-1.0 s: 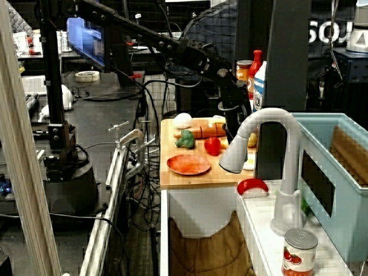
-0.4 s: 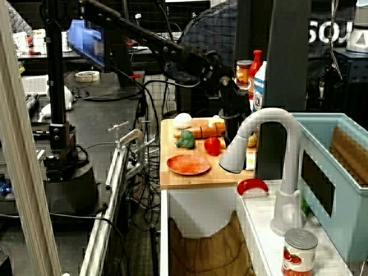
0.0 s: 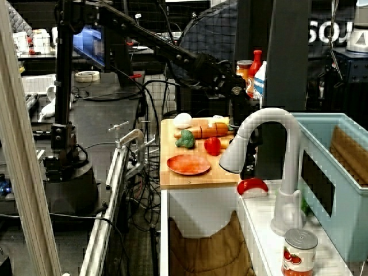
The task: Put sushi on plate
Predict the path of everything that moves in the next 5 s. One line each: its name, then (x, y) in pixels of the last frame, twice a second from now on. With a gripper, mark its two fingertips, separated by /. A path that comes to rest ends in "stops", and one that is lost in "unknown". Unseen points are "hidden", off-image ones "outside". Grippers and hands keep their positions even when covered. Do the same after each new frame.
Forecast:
red and white sushi piece: (253, 188) (253, 188) (253, 188) (253, 188) (253, 188) (253, 188) (253, 187) (252, 185) (245, 181) (225, 154) (204, 141)
black robot gripper: (248, 178)/(244, 162) (251, 180)/(247, 164) (250, 183)/(247, 167) (249, 184)/(246, 168) (252, 182)/(248, 167) (254, 184)/(250, 169) (255, 189)/(251, 174) (253, 192)/(250, 180) (246, 188)/(243, 177) (226, 162)/(224, 152) (203, 148)/(203, 139)

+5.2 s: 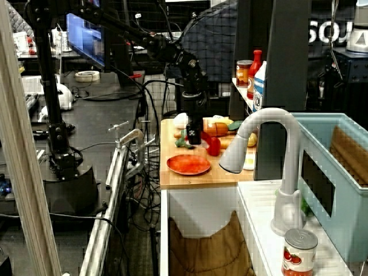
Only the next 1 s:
red and white sushi piece: (196, 139) (191, 151) (186, 162)

